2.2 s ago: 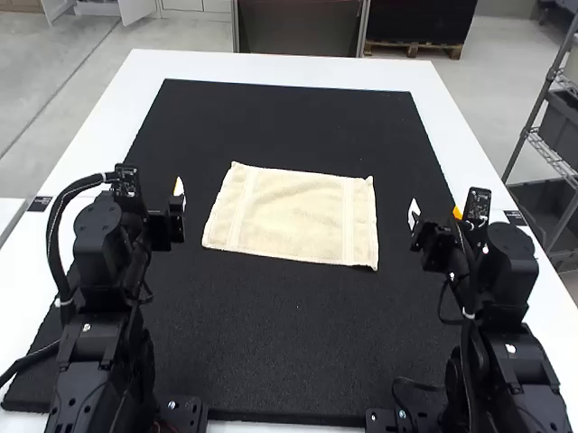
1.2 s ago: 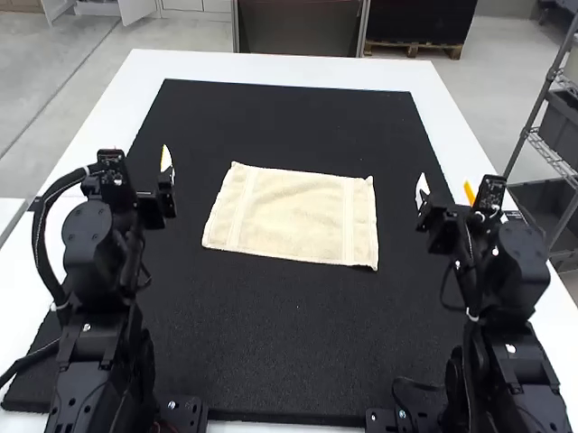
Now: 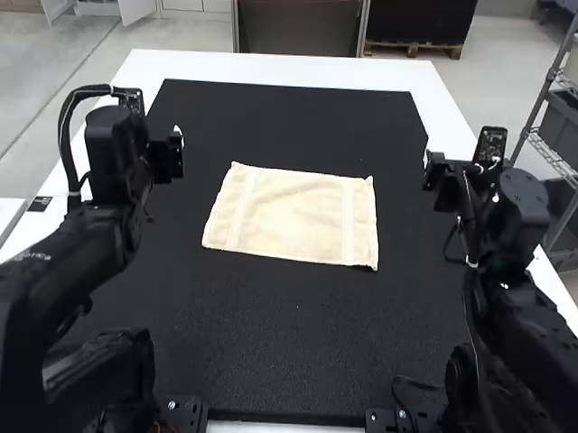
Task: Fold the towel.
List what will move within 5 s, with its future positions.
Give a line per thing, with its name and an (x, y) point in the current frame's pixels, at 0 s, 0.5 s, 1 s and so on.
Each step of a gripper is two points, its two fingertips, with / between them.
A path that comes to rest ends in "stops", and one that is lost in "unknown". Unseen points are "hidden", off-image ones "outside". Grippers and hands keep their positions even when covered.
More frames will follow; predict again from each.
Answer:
robot's left gripper: (130, 133)/(175, 129) (137, 145)/(177, 133) (141, 133)/(178, 126) (150, 137)/(191, 141) (167, 133)/(203, 142) (185, 139)/(216, 146) (192, 138)/(224, 145) (200, 148)/(230, 153) (204, 149)/(232, 154) (207, 162)/(234, 166) (209, 159)/(235, 162)
robot's right gripper: (433, 138)/(481, 137) (416, 132)/(460, 124) (388, 155)/(422, 147) (386, 150)/(421, 142) (374, 154)/(406, 146) (369, 161)/(400, 154) (365, 173)/(394, 166) (362, 167)/(391, 160) (360, 175)/(388, 169) (358, 180)/(384, 174) (356, 174)/(383, 169)

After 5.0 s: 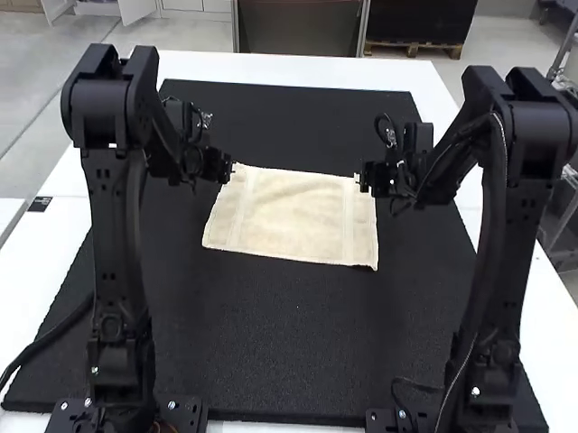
robot's left gripper: (209, 159)/(235, 162) (215, 155)/(241, 160) (221, 152)/(246, 156) (222, 160)/(247, 164) (222, 158)/(247, 162) (223, 166)/(247, 169) (227, 168)/(242, 170) (237, 170)/(237, 170) stops

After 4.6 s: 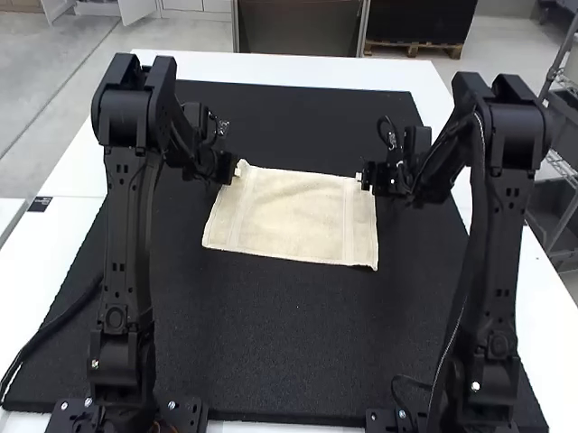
robot's left gripper: (239, 170)/(239, 170) (239, 170)/(239, 170) (240, 170)/(240, 170) (240, 170)/(240, 170) (240, 171)/(240, 171) (241, 171)/(241, 171) (241, 169)/(241, 169) (237, 168)/(237, 169) (234, 162)/(234, 162) (234, 159)/(234, 159) (227, 158)/(227, 158)
robot's right gripper: (358, 174)/(383, 172) (356, 173)/(380, 171) (351, 171)/(375, 168) (351, 174)/(375, 172) (352, 178)/(374, 175) (361, 177)/(367, 177) (367, 176)/(367, 176) (366, 179)/(366, 179) (366, 180)/(366, 180) (367, 169)/(367, 169) (371, 168)/(371, 168)

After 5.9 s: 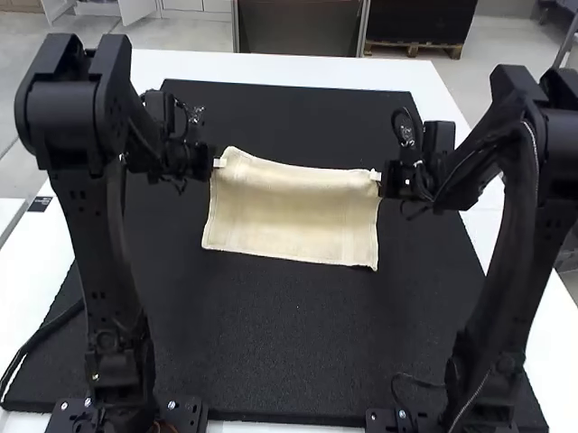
cream towel: (291, 210) (291, 214) (291, 217) (291, 219) (291, 224) (291, 228) (291, 231) (291, 235) stops
robot's left gripper: (224, 161)/(224, 161) (223, 164)/(223, 164) (220, 170)/(220, 170) (211, 181)/(211, 181) (211, 190)/(211, 190) (211, 197)/(211, 197) (211, 202)/(211, 202) (211, 210)/(211, 210) (211, 215)/(211, 215) stops
robot's right gripper: (374, 170)/(374, 170) (376, 171)/(376, 171) (376, 179)/(376, 179) (375, 187)/(375, 187) (376, 195)/(376, 195) (377, 206)/(377, 206) (377, 216)/(377, 216) (376, 224)/(376, 224) (375, 229)/(375, 229) stops

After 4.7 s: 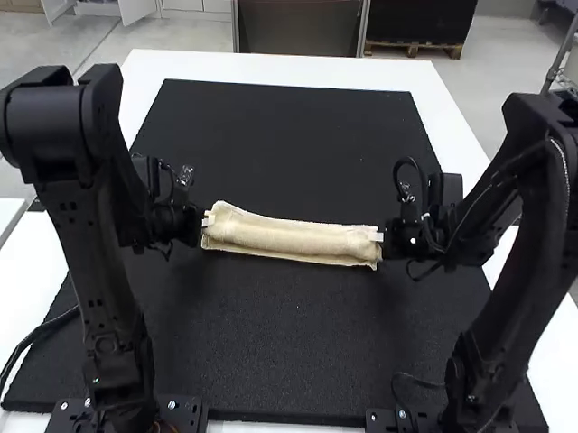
robot's left gripper: (212, 217)/(212, 217) (211, 218)/(212, 219) (205, 216)/(213, 219) (205, 221)/(215, 224) (193, 215)/(218, 222) (182, 214)/(209, 221) (184, 214)/(211, 221) (184, 213)/(211, 220) (185, 215)/(211, 222) (176, 217)/(203, 221) (175, 216)/(202, 221)
robot's right gripper: (373, 231)/(373, 231) (373, 231)/(375, 231) (369, 231)/(383, 228) (370, 232)/(393, 228) (367, 231)/(390, 228) (364, 235)/(388, 233) (362, 235)/(387, 233) (359, 234)/(383, 233) (359, 231)/(381, 229) (360, 234)/(378, 233) (367, 237)/(371, 237)

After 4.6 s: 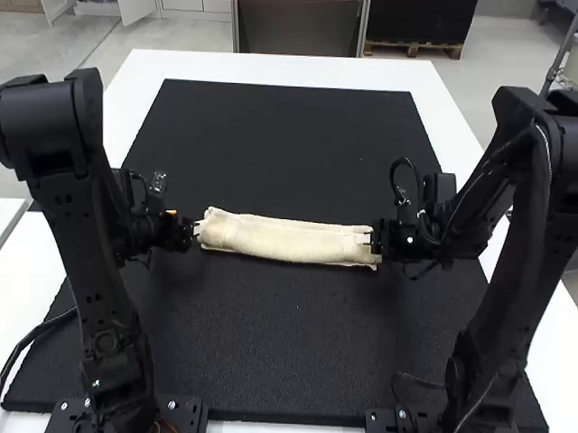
robot's right gripper: (360, 237)/(378, 237) (367, 237)/(371, 237) (368, 240)/(368, 240) (368, 232)/(368, 232) (367, 233)/(370, 233) (358, 237)/(377, 236) (364, 229)/(386, 228) (364, 235)/(385, 234) (357, 240)/(379, 237) (362, 243)/(371, 242) (366, 244)/(366, 244)

